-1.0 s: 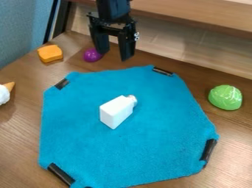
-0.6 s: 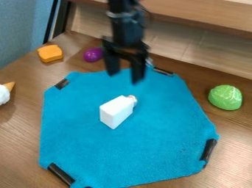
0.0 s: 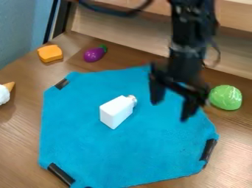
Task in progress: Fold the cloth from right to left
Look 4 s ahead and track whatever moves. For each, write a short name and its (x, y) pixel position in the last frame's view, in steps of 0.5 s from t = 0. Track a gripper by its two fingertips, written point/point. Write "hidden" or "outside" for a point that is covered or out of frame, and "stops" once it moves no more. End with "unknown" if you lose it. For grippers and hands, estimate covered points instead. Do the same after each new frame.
blue cloth: (124, 127) (124, 127) (126, 128) (128, 128) (120, 123) (116, 116) (113, 107) (109, 113) (107, 117)
white salt shaker: (117, 111) (118, 111) (119, 111) (124, 113) (130, 117) hidden hidden hidden hidden
black robot gripper: (156, 104)/(185, 120) (177, 130)/(211, 149) (188, 146)/(222, 161) (193, 141)/(208, 149) (185, 113)/(193, 118) (157, 88)/(163, 92) (115, 65)/(121, 68) (102, 85)/(110, 88) (94, 96)/(104, 99)

